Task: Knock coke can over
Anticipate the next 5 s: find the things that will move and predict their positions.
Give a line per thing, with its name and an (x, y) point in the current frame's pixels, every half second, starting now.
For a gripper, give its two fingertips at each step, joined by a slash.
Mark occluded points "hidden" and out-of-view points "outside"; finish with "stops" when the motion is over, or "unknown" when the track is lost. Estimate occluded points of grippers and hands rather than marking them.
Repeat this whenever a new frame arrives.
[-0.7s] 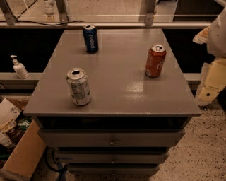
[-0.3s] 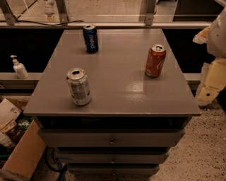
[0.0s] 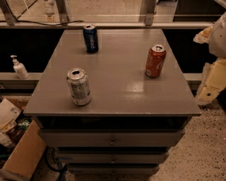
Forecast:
red coke can: (155, 61) (155, 61) (155, 61) (155, 61) (155, 61) (155, 61) (155, 61) (154, 61) (151, 59) (139, 58) (126, 57)
robot gripper: (199, 103)/(195, 39) (193, 103)/(197, 46) (187, 101)/(195, 49) (179, 98)/(192, 52) (172, 95)/(188, 53) (165, 91)/(183, 54) (158, 88)/(178, 54) (148, 82)/(170, 54) (136, 77)/(160, 53) (122, 68)/(147, 45) (112, 61)/(137, 37)

